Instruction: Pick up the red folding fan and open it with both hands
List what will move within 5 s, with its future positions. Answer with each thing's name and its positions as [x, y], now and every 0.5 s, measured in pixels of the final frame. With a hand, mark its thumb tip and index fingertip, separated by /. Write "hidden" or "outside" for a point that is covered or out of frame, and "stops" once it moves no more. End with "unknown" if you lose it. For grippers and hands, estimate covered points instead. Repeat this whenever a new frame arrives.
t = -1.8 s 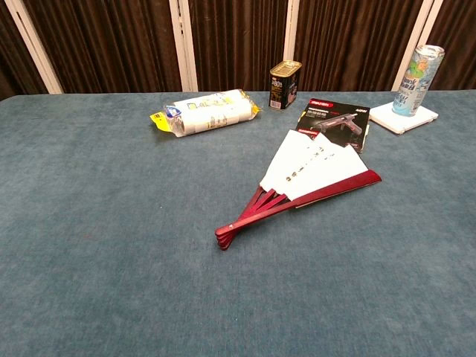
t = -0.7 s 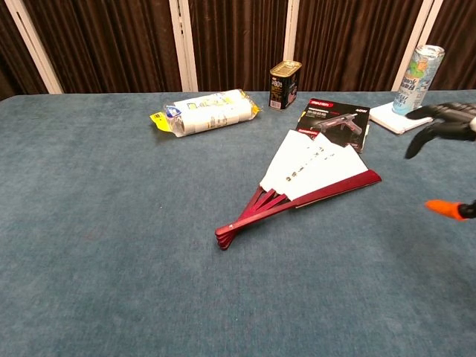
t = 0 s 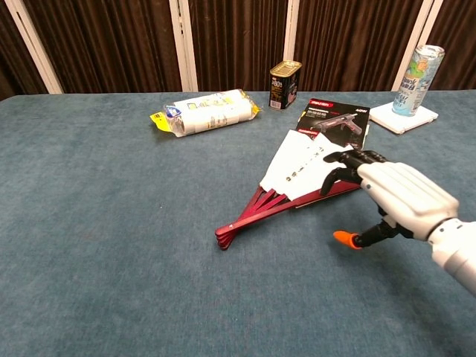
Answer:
red folding fan: [303, 178] [303, 178] [303, 178] [303, 178] [302, 178] [302, 178] [302, 179] [303, 169] [296, 146] [281, 109] [289, 80]
right robot hand: [335, 234]/[322, 194] [306, 235]/[297, 200] [293, 220]/[290, 199] [285, 213]/[283, 200] [280, 212]/[279, 201] [279, 213]/[279, 202] [280, 213]/[279, 204] [280, 195]/[278, 187] [280, 152]/[278, 146] [280, 73]/[280, 63] [279, 17]/[281, 10]

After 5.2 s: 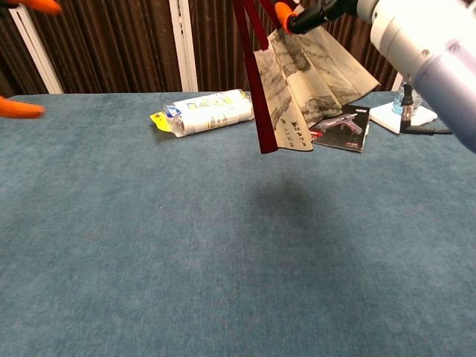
red folding fan: [299, 71] [295, 52] [275, 36] [269, 29] [258, 27] [247, 26] [232, 25] [242, 26] [274, 46] [281, 49] [289, 62]
right robot hand: [278, 4]/[281, 0] outside outside outside outside outside outside outside [356, 0]/[362, 0] [378, 11]/[384, 0] [396, 30]/[399, 16]
left robot hand: [42, 112]/[59, 11] [147, 108]/[156, 39] [178, 94]/[181, 38] [184, 81]/[187, 44] [199, 73]/[198, 45] [200, 70]/[195, 45] [172, 55]/[164, 31] [123, 27]/[119, 5] [82, 4]/[79, 0] [86, 7]/[84, 0] [93, 21]/[91, 0]

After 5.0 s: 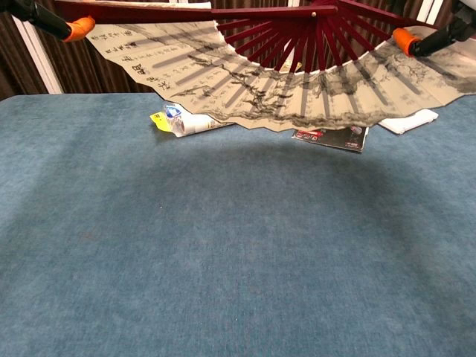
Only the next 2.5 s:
red folding fan: [289, 62] [294, 74] [346, 125] [347, 153] [345, 181] [350, 198]
right robot hand: [396, 30]/[399, 16] [405, 48]/[405, 33] [428, 83]/[398, 55] [444, 127]/[406, 46] [466, 169]/[423, 80] [473, 184]/[440, 101]
left robot hand: [93, 21]/[91, 0] [98, 33]/[97, 13] [87, 84]/[91, 30] [76, 81]/[77, 4] [63, 79]/[61, 0] [26, 92]/[29, 0]

